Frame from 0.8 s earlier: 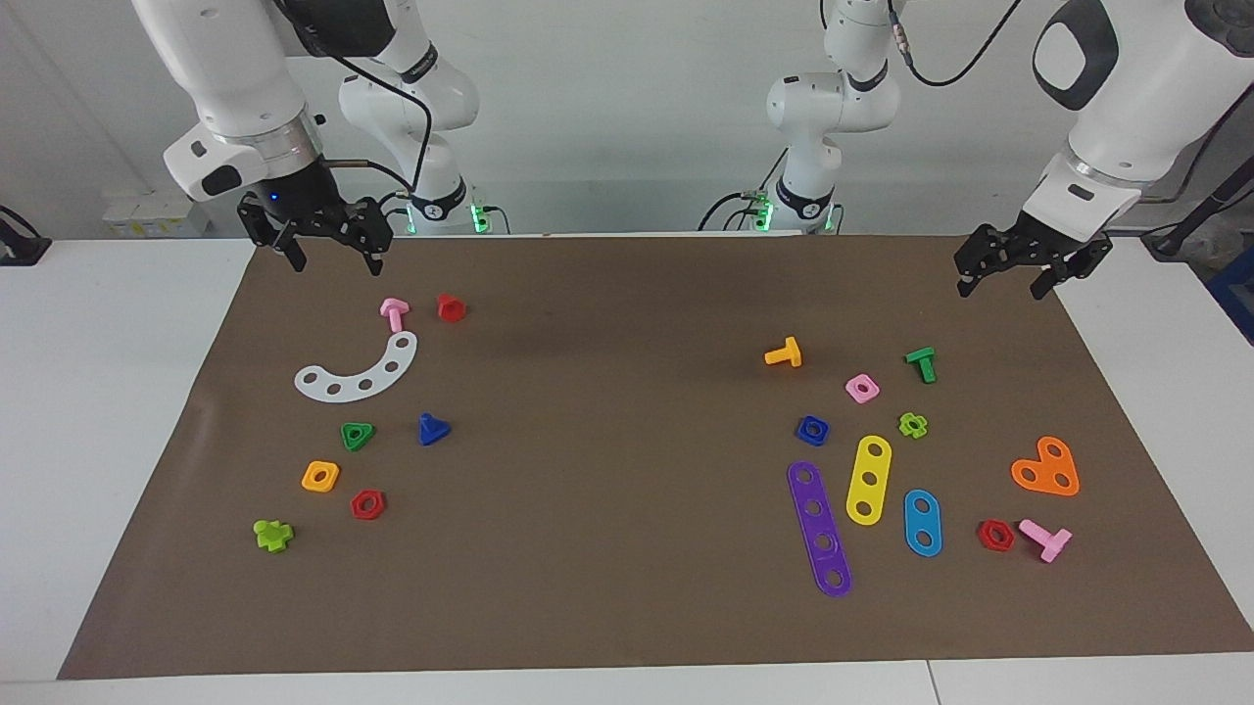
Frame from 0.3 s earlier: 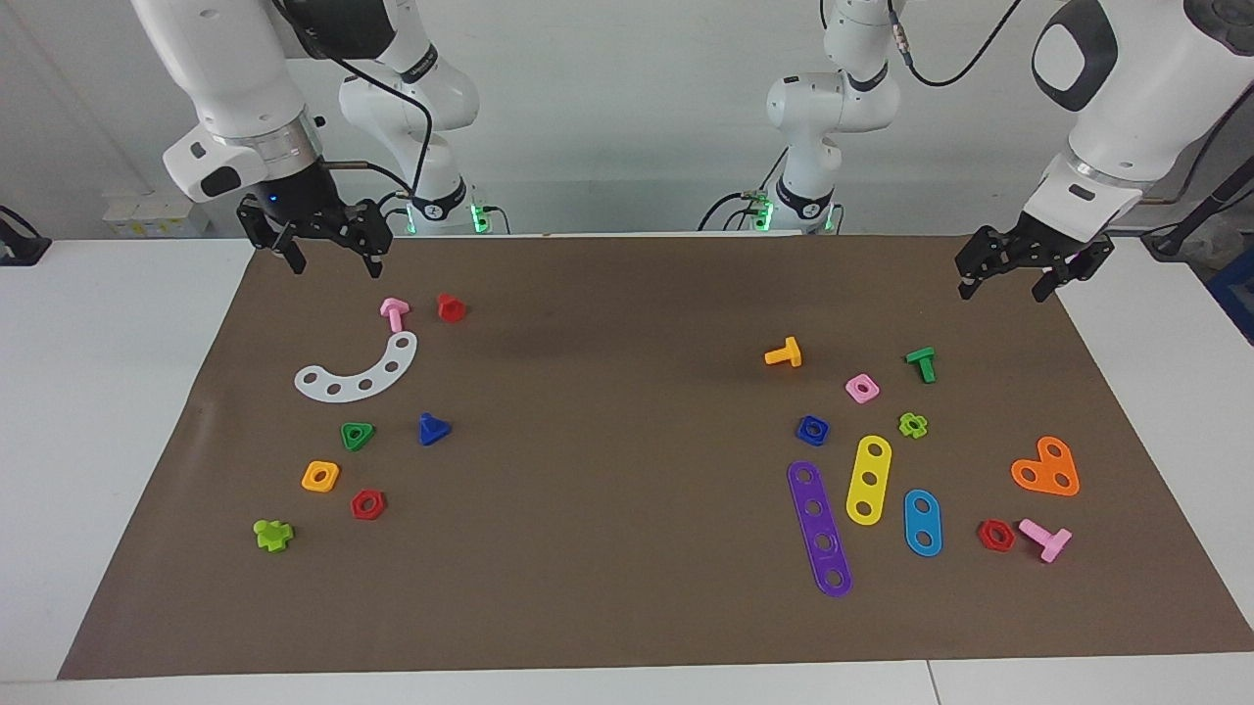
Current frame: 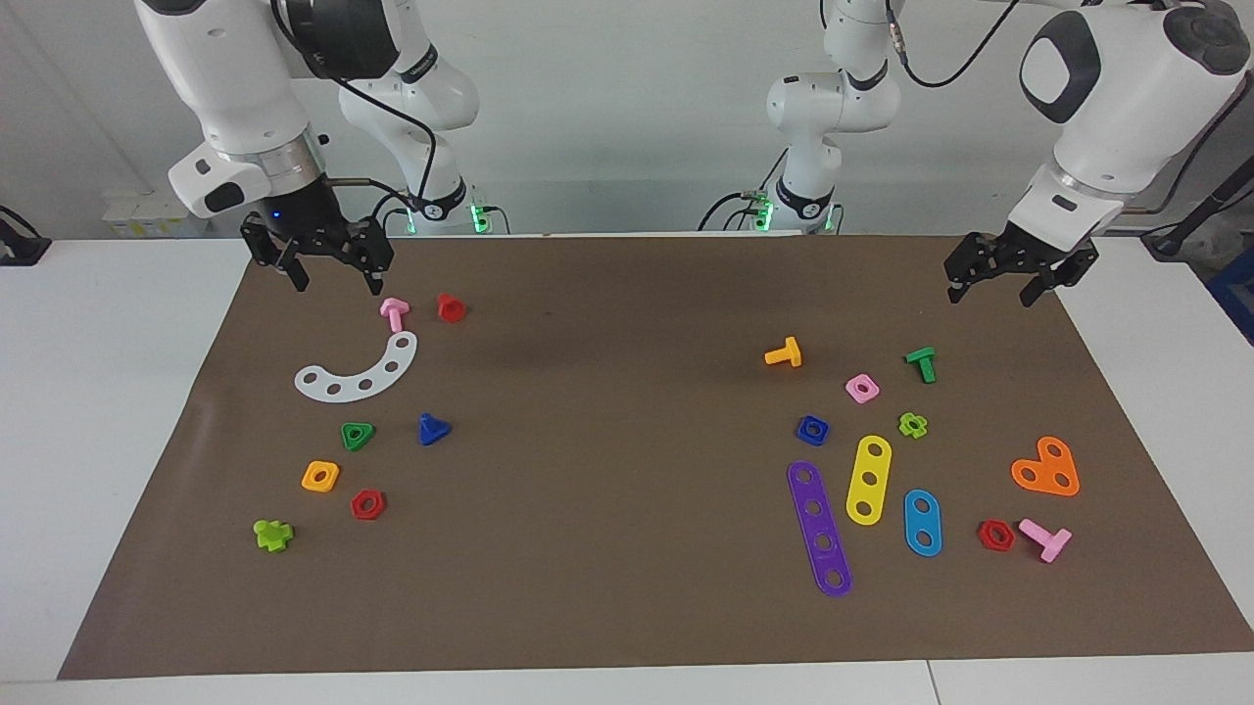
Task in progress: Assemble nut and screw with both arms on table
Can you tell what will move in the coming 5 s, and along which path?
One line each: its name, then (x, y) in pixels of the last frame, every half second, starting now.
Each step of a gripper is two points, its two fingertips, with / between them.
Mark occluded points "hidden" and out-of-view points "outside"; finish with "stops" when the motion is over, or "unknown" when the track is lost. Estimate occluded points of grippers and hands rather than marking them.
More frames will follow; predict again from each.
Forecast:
blue triangular-head screw: (433, 429) (433, 429) (433, 429) (433, 429) (436, 431) (528, 409) (573, 398) (609, 391) stops
blue square nut: (811, 429) (811, 429) (811, 429) (811, 429) (811, 429) (810, 428) (817, 420) (813, 412) (758, 405) (693, 392) (635, 376)
robot's left gripper: (951, 302)/(1018, 304) (865, 347)/(927, 355) (814, 381)/(869, 396) (787, 406)/(837, 425) (789, 415)/(837, 435) (800, 423)/(826, 434) (802, 413)/(828, 419) (796, 409)/(823, 407) (735, 404)/(760, 398) (667, 387)/(691, 379) (617, 378)/(639, 370)
robot's right gripper: (309, 295)/(377, 299) (340, 353)/(400, 356) (390, 416)/(439, 416) (414, 424)/(448, 423) (429, 423)/(440, 423) (523, 401)/(534, 400) (589, 383)/(599, 383) (602, 382)/(614, 382) (555, 376)/(607, 377) (442, 346)/(503, 353) (338, 326)/(403, 336)

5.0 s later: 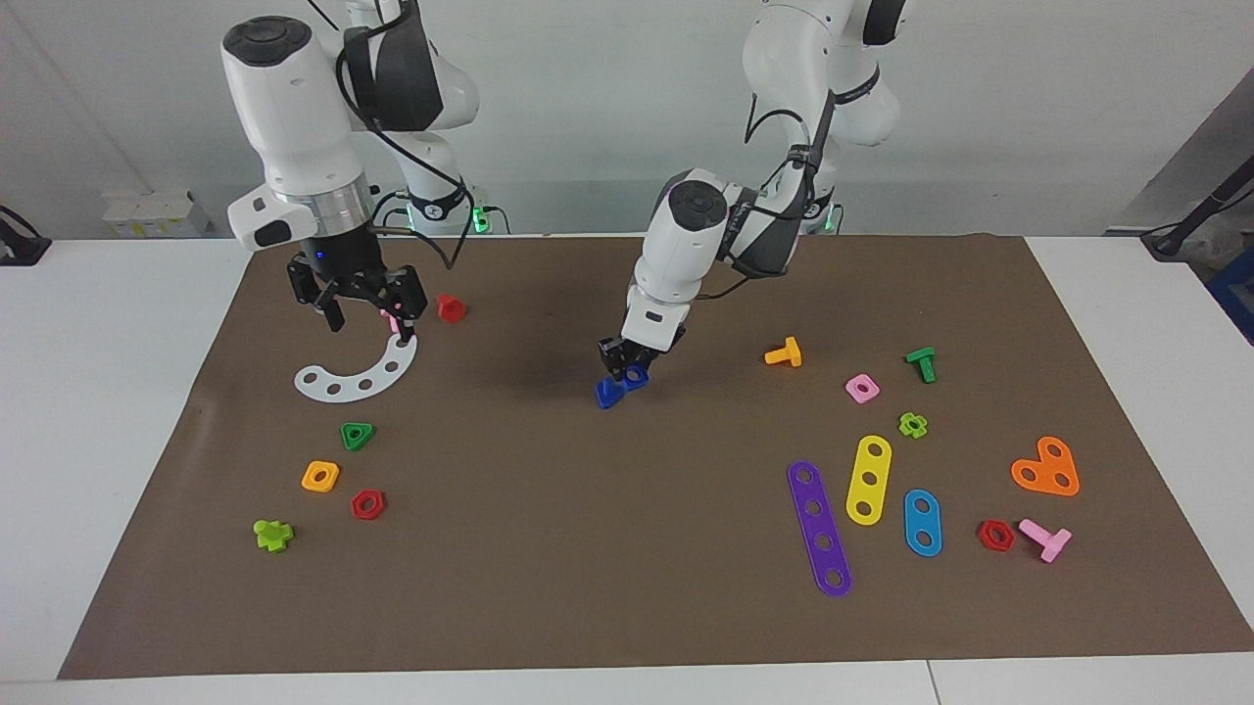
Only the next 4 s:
blue square nut: (635, 376) (618, 376) (605, 378) stops
robot's left gripper: (617, 378)/(639, 370) (601, 381)/(624, 373) (589, 382)/(612, 373) (593, 385)/(615, 377) (601, 391)/(632, 380) (671, 390)/(712, 370) (795, 322)/(843, 313) (909, 272)/(964, 269) (961, 281)/(1020, 276)
robot's right gripper: (338, 326)/(403, 336) (291, 292)/(359, 299) (292, 280)/(360, 286) (295, 279)/(363, 284) (295, 279)/(363, 284) (295, 279)/(364, 284) (300, 278)/(368, 283) (300, 277)/(369, 282) (312, 275)/(382, 281)

